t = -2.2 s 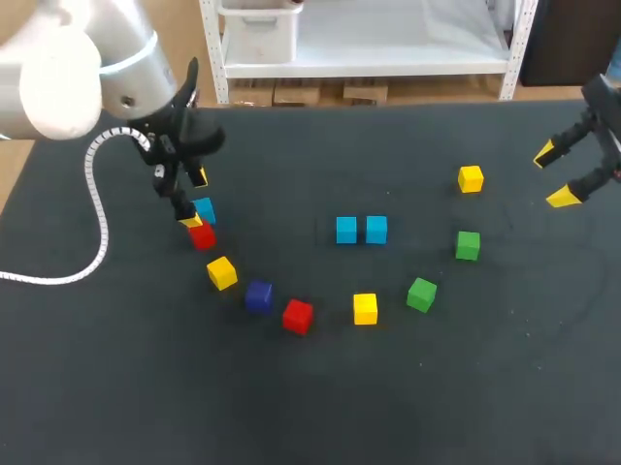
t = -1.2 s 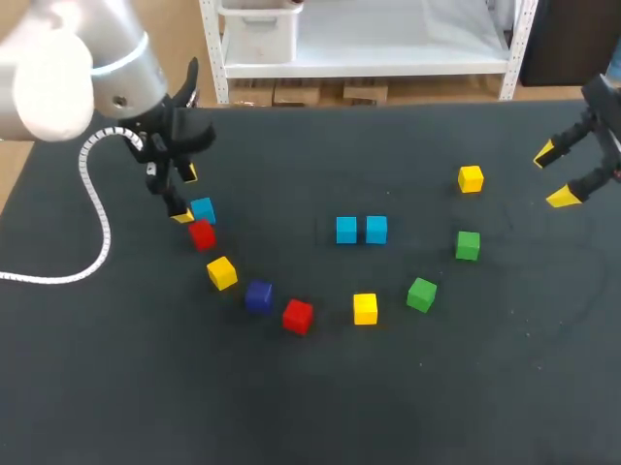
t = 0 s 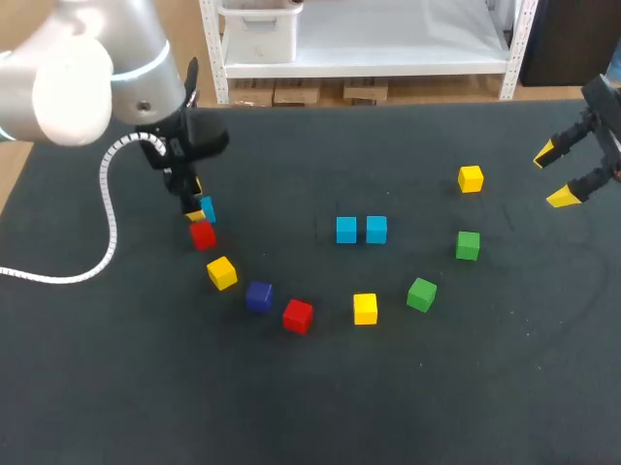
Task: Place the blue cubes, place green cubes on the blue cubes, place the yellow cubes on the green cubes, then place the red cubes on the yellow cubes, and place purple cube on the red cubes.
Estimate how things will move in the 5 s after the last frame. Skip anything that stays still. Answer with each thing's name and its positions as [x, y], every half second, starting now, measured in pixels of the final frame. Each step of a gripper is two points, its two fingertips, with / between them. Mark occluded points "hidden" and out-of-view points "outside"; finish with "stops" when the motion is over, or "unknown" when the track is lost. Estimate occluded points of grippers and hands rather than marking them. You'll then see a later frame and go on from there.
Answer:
light blue cube: [204, 211] [222, 202] [244, 196] [281, 204] [304, 217] [309, 224] [314, 230] stops
robot's left gripper: [196, 193]/[199, 217] [200, 197]/[201, 209] [239, 186]/[238, 199] [274, 194]/[273, 208] [300, 210]/[300, 223] [302, 217]/[302, 230] [308, 222]/[308, 235] stops

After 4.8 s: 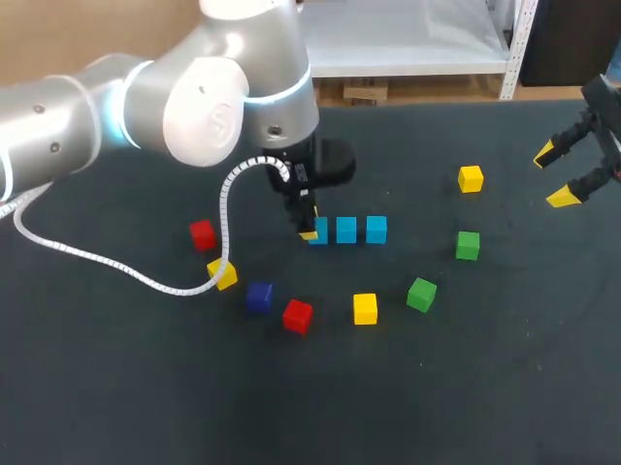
robot's left gripper: [312, 221]/[311, 235] [311, 222]/[311, 235] [310, 222]/[310, 235] [311, 221]/[310, 234] [312, 221]/[312, 234] [312, 221]/[312, 235] [312, 220]/[311, 238] [295, 193]/[293, 230] [243, 177]/[233, 215] [195, 163]/[186, 204] [186, 145]/[177, 189]

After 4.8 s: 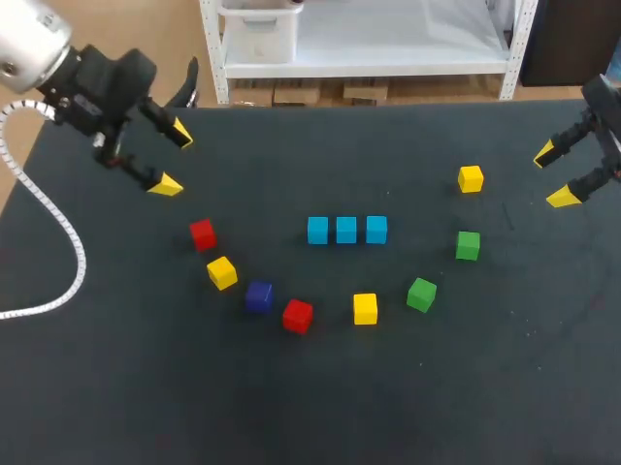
green cube: [468, 246] [468, 246] [468, 246] [468, 246] [468, 246] [468, 246] [468, 246] [468, 246] [468, 246] [468, 246] [449, 248]
robot's right gripper: [551, 201]/[539, 165] [551, 201]/[539, 165] [551, 201]/[539, 165] [551, 201]/[539, 165] [538, 211]/[509, 171] [532, 218]/[481, 184] [517, 225]/[459, 206] [494, 229]/[437, 220] [492, 247]/[435, 234] [476, 245]/[455, 241] [462, 246]/[443, 239]

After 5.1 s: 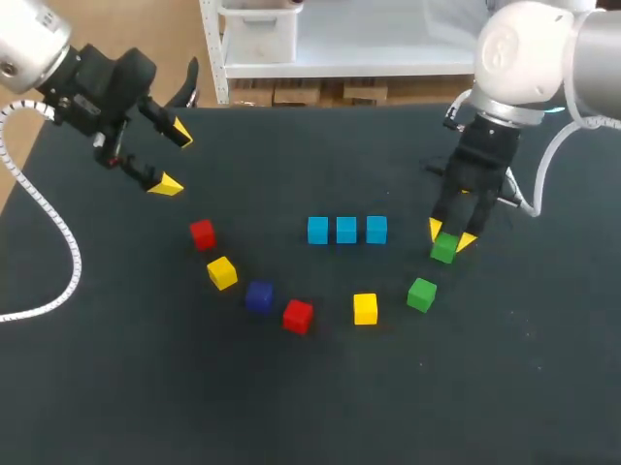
green cube: [444, 248] [434, 255] [437, 237] [433, 223] [428, 224] [427, 225] [427, 223] [408, 219] [384, 214] [366, 210] [363, 212]
robot's right gripper: [454, 249]/[436, 240] [443, 259]/[430, 247] [444, 245]/[439, 231] [443, 232]/[445, 218] [433, 234]/[435, 217] [432, 233]/[432, 217] [432, 231]/[432, 214] [414, 226]/[413, 209] [389, 222]/[389, 205] [371, 218]/[372, 202] [368, 220]/[369, 204]

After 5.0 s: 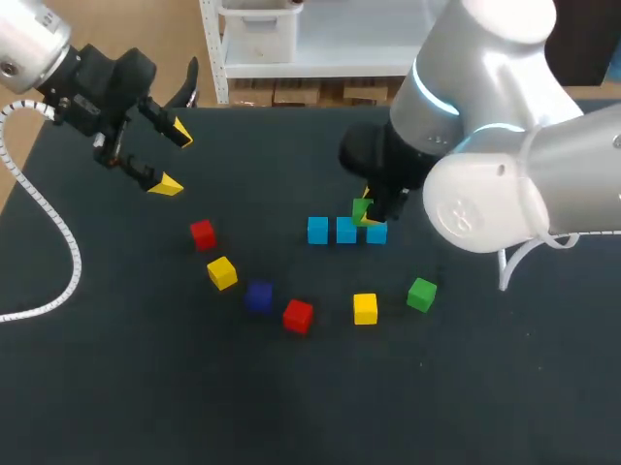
robot's right gripper: [368, 220]/[369, 204] [369, 222]/[370, 206] [367, 222]/[368, 206] [366, 222]/[367, 206] [366, 223]/[367, 208] [367, 224]/[368, 209] [366, 223]/[367, 208] [366, 223]/[367, 207] [367, 223]/[367, 208] [366, 226]/[367, 204] [369, 233]/[371, 188]

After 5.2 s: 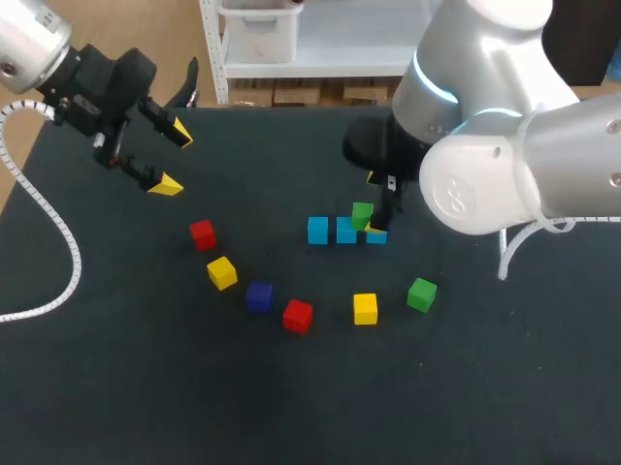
robot's right gripper: [372, 229]/[374, 185] [370, 226]/[372, 181] [372, 224]/[373, 178] [372, 223]/[373, 178] [370, 222]/[372, 177] [370, 222]/[370, 177] [389, 218]/[391, 172] [454, 236]/[455, 188] [500, 249]/[497, 199] [496, 270]/[471, 218] [474, 291]/[428, 247]

